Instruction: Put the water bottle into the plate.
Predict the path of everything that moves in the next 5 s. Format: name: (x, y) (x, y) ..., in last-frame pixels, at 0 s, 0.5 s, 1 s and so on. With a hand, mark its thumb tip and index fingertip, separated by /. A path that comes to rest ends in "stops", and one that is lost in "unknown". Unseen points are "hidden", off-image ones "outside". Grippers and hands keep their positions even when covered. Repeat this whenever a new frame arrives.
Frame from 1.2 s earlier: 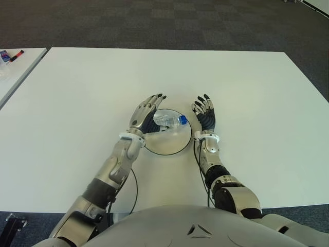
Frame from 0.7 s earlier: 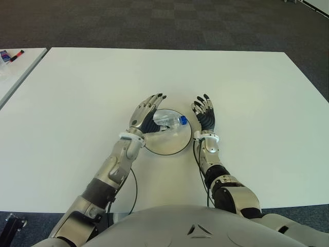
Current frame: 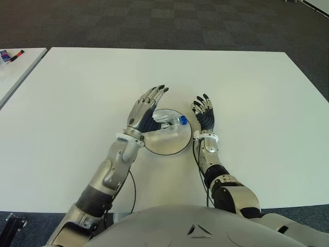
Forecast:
left robot hand: (172, 124)/(168, 89) (167, 119)/(156, 79) (161, 115)/(144, 69) (144, 102)/(119, 65) (134, 95)/(110, 73) (133, 96)/(112, 81) (137, 98)/(118, 83) (142, 105)/(125, 92) (145, 112)/(129, 99) (145, 113)/(128, 102) (144, 113)/(126, 103)

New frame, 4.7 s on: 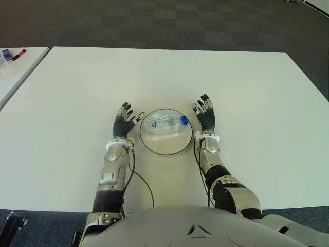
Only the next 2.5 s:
left robot hand: (145, 113)/(127, 102) (145, 114)/(127, 103) (144, 114)/(126, 103) (140, 112)/(121, 103) (135, 111)/(115, 100) (133, 110)/(111, 99)

